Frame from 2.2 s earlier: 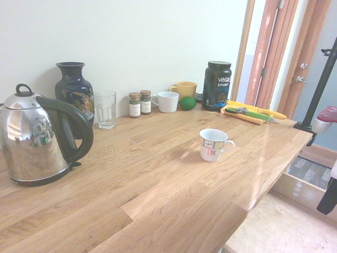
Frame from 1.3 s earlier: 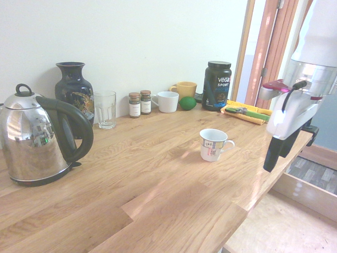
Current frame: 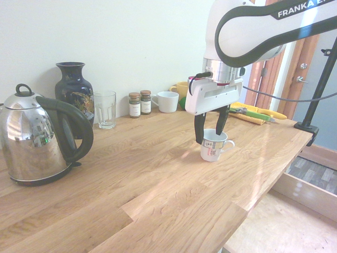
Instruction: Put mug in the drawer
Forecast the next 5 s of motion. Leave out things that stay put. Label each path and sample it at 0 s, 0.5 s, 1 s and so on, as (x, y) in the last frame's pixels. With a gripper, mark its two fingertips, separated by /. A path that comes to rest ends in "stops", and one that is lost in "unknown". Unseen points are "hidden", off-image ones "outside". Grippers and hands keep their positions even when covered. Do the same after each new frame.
white patterned mug: (213, 145) (213, 145) (213, 145) (213, 145) (213, 145) (214, 145) (215, 145) (217, 143) (235, 140) (254, 137) (279, 140)
robot gripper: (200, 144)/(218, 134) (194, 151)/(213, 141) (195, 157)/(214, 147) (195, 162)/(215, 151) (197, 161)/(213, 152) (200, 159)/(211, 153) (203, 157)/(211, 152) (206, 154)/(212, 151) (224, 150)/(229, 147) (241, 146)/(247, 144) (266, 149)/(271, 146)

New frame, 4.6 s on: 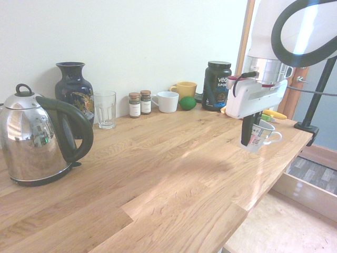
white patterned mug: (258, 136) (284, 141) (312, 149) hidden hidden hidden (323, 240) (322, 244) (324, 248) (325, 250) (325, 251)
robot gripper: (245, 145)/(250, 143) (272, 150)/(276, 146) (293, 153)/(298, 149) outside outside outside (318, 246)/(322, 240) (318, 249)/(321, 244) (319, 252)/(323, 248) outside outside

